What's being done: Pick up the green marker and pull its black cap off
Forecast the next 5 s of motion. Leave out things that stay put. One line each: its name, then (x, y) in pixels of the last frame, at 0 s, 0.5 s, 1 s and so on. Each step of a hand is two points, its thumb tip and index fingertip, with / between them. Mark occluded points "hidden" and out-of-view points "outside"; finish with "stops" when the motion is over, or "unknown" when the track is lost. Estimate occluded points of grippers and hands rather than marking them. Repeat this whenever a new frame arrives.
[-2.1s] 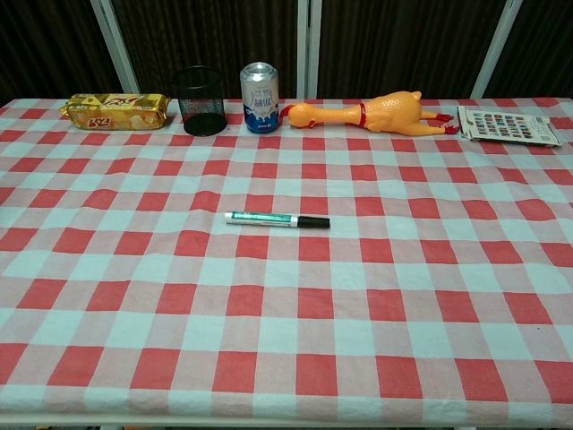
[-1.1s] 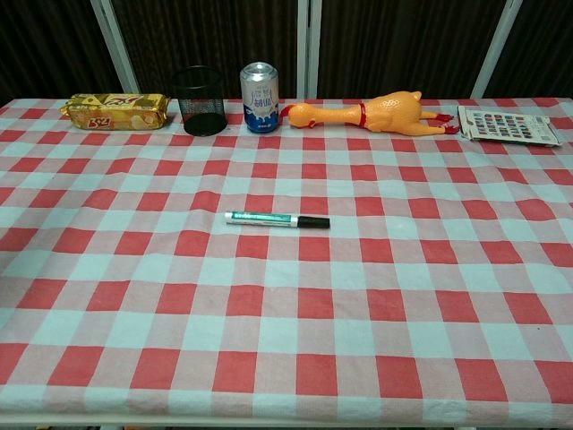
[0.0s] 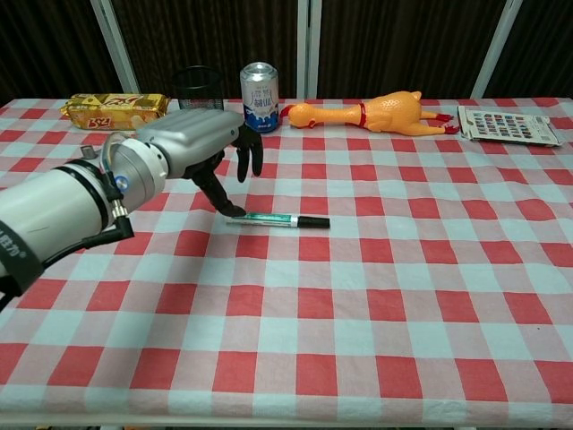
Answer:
green and white marker: (268, 219) (268, 219) (268, 219) (268, 218) (268, 216) (267, 214) (270, 215) (276, 205) (332, 186) (357, 171) (365, 163)
black marker cap: (313, 222) (313, 222) (313, 222) (313, 221) (313, 216) (312, 211) (315, 211) (322, 196) (383, 175) (411, 162) (419, 154)
left robot hand: (244, 213)/(257, 174) (246, 223)/(257, 192) (244, 225)/(253, 197) (247, 223)/(252, 203) (245, 225)/(249, 207) (246, 228)/(248, 209) (251, 229)/(252, 211) (258, 219)/(258, 202) (311, 203)/(310, 185) (335, 187)/(334, 168) (343, 181)/(341, 161)
right robot hand: outside outside outside outside outside outside outside outside outside (481, 162)/(462, 122) (439, 174)/(426, 139)

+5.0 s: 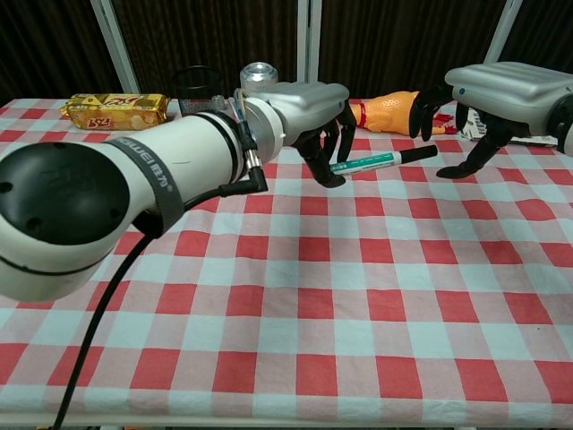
right robot hand: (439, 174)/(426, 139) (424, 174)/(419, 145) (417, 167)/(419, 143) (406, 170)/(408, 150) (400, 174)/(405, 155) (398, 174)/(407, 155) (395, 172)/(404, 156) (393, 171)/(404, 156) stops

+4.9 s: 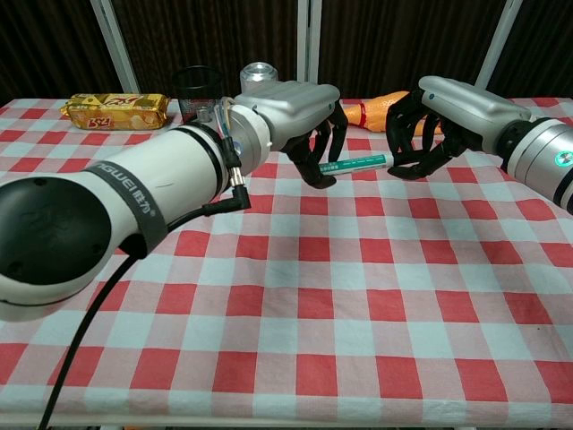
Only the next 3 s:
green and white marker: (356, 164) (353, 167) (329, 155) (281, 163) (271, 174) (266, 191) (265, 204)
black marker cap: (411, 157) (413, 159) (437, 159) (445, 188) (424, 210) stops
left robot hand: (334, 181)/(332, 161) (329, 184)/(327, 164) (306, 172)/(304, 152) (261, 179)/(260, 161) (250, 190)/(249, 172) (245, 205)/(245, 185) (242, 217)/(252, 185)
right robot hand: (389, 171)/(402, 156) (392, 172)/(399, 156) (416, 168)/(428, 155) (424, 197)/(439, 182) (432, 207)/(426, 170) (455, 155)/(453, 113) (468, 146)/(466, 101)

